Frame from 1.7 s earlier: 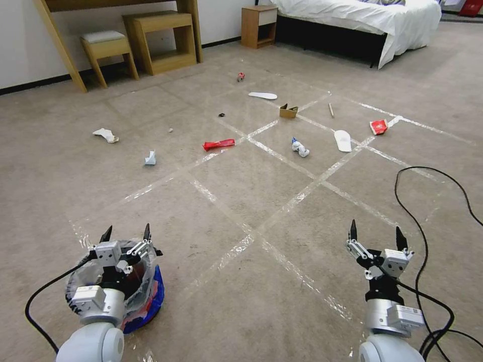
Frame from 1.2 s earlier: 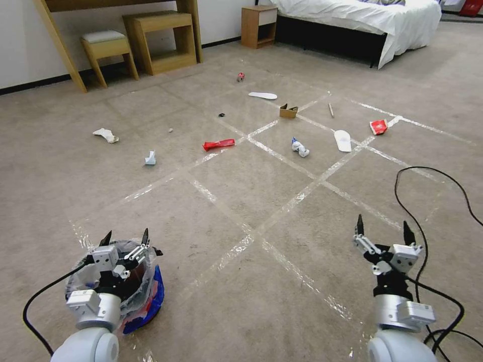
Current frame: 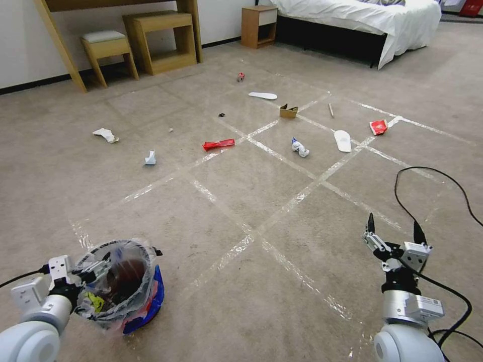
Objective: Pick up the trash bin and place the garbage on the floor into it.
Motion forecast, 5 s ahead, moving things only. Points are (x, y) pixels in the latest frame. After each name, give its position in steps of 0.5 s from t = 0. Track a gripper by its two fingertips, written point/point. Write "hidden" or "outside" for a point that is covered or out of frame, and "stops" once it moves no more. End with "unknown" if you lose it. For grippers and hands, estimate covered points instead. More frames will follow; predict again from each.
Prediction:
blue trash bin with plastic liner: (117, 287) (117, 287) (117, 287) (118, 287) (122, 289) (124, 290) (116, 275) stops
knotted white and blue plastic bag: (300, 148) (300, 148) (300, 148) (300, 148) (301, 148) (301, 148) (300, 148) (300, 149) (301, 152) (304, 162) (306, 172)
long red plastic wrapper: (219, 144) (219, 144) (219, 144) (220, 144) (220, 144) (220, 144) (219, 144) (218, 146) (217, 149) (216, 159) (215, 169)
robot's left gripper: (72, 267)/(109, 257) (61, 280)/(97, 269) (69, 292)/(103, 279) (72, 295)/(97, 284) (89, 290)/(95, 288) (93, 290)/(94, 290) (85, 276)/(85, 276) stops

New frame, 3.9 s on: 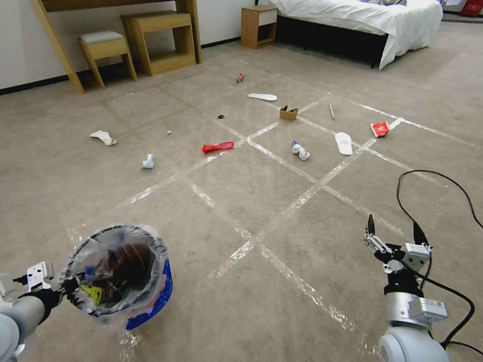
blue trash bin with plastic liner: (117, 275) (118, 275) (118, 275) (119, 275) (121, 274) (122, 275) (122, 275) (122, 275) (123, 275) (124, 276) (127, 278)
knotted white and blue plastic bag: (300, 150) (303, 160) (306, 170) (309, 180) (315, 199) (322, 216) (328, 233) (333, 247) stops
long red plastic wrapper: (217, 147) (216, 157) (215, 167) (214, 176) (213, 194) (211, 210) (210, 226) (210, 239) stops
robot's left gripper: (83, 275)/(83, 275) (84, 276)/(84, 276) (85, 276)/(85, 276) (85, 275)/(85, 275) (87, 274)/(87, 274) (88, 274)/(88, 274) (88, 275)/(89, 275) (88, 275)/(89, 275) (90, 276)/(90, 276) (91, 276)/(91, 276) (94, 277)/(95, 277)
robot's right gripper: (415, 224)/(371, 216) (412, 224)/(368, 217) (411, 224)/(368, 217) (410, 225)/(367, 218) (411, 226)/(367, 218) (411, 225)/(367, 217) (411, 225)/(367, 217) (411, 224)/(367, 216) (410, 224)/(367, 216) (415, 225)/(371, 216) (410, 250)/(372, 235)

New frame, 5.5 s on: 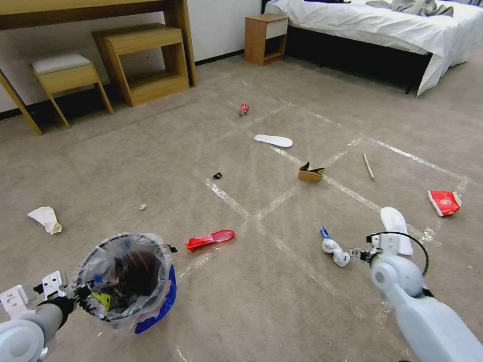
blue trash bin with plastic liner: (126, 283) (122, 287) (118, 290) (118, 287) (117, 290) (118, 291) (119, 287) (126, 284) (136, 281) (138, 277) (140, 272)
knotted white and blue plastic bag: (334, 249) (334, 249) (334, 249) (334, 248) (332, 249) (331, 251) (334, 235) (314, 208) (277, 184) (238, 195) (199, 205)
robot's left gripper: (92, 283)/(93, 282) (88, 289)/(89, 289) (84, 293)/(85, 293) (85, 291)/(85, 290) (83, 294)/(83, 294) (84, 293)/(84, 293) (84, 291)/(84, 291) (89, 287)/(89, 287) (106, 279)/(106, 279) (110, 272)/(110, 271) (111, 268)/(112, 268)
robot's right gripper: (388, 253)/(355, 248) (362, 256)/(333, 256) (337, 249)/(312, 249) (350, 239)/(325, 243) (343, 244)/(320, 249) (337, 249)/(326, 251) (333, 248)/(333, 248) (319, 193)/(319, 193) (273, 189)/(273, 190) (252, 195)/(252, 196) (213, 202)/(213, 202)

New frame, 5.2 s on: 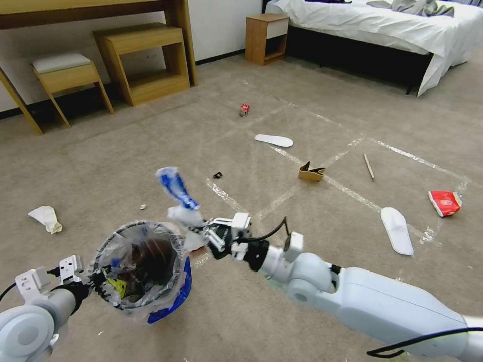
blue trash bin with plastic liner: (141, 271) (140, 271) (140, 269) (142, 270) (146, 271) (145, 270) (142, 268) (141, 269) (140, 271) (130, 274) (121, 273)
knotted white and blue plastic bag: (183, 210) (151, 227) (119, 238) (106, 241) (111, 241) (113, 239) (121, 245) (147, 282) (145, 284) (134, 287) (127, 287)
robot's left gripper: (109, 268)/(110, 268) (108, 268)/(108, 268) (108, 266)/(108, 266) (111, 267)/(111, 267) (113, 267)/(114, 267) (112, 267)/(113, 266) (111, 266)/(111, 265) (111, 267)/(111, 267) (109, 269)/(109, 269) (98, 273)/(98, 273) (88, 276)/(89, 276)
robot's right gripper: (185, 216)/(185, 216) (153, 236)/(153, 237) (123, 246)/(123, 246) (109, 249)/(109, 250) (113, 247)/(113, 247) (116, 244)/(114, 247) (122, 234)/(109, 259) (130, 227)/(110, 266) (149, 192)/(127, 222) (224, 129)/(201, 146) (299, 115)/(274, 125)

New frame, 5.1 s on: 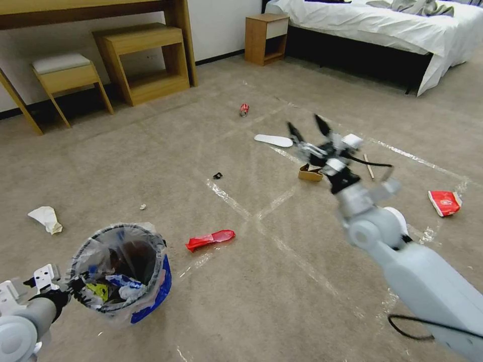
long red plastic wrapper: (211, 240) (211, 240) (211, 240) (211, 240) (209, 244) (209, 248) (208, 253) (209, 258) (207, 263) stops
robot's left gripper: (87, 274)/(87, 274) (81, 279)/(81, 278) (76, 279)/(76, 278) (78, 281)/(78, 281) (78, 281)/(78, 281) (77, 282)/(78, 281) (77, 282)/(78, 282) (77, 282)/(78, 282) (78, 283)/(78, 283) (78, 284)/(78, 284) (88, 279)/(88, 279)
robot's right gripper: (321, 118)/(294, 125) (396, 150)/(355, 153) (386, 177)/(346, 179) (377, 181)/(338, 183) (375, 180)/(338, 182) (375, 181)/(336, 183) (373, 182)/(334, 184) (370, 182)/(332, 184) (370, 181)/(332, 184) (366, 180)/(328, 183) (323, 168)/(291, 177)

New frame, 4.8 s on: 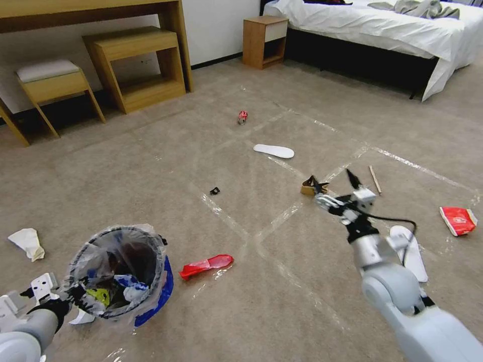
robot's right gripper: (351, 172)/(317, 177) (268, 174)/(240, 187) (197, 206)/(181, 234) (190, 228)/(183, 257) (199, 230)/(199, 258) (200, 243)/(205, 269) (201, 244)/(206, 270) (200, 250)/(206, 275) (209, 252)/(214, 275) (211, 253)/(215, 271) (215, 255)/(216, 264)

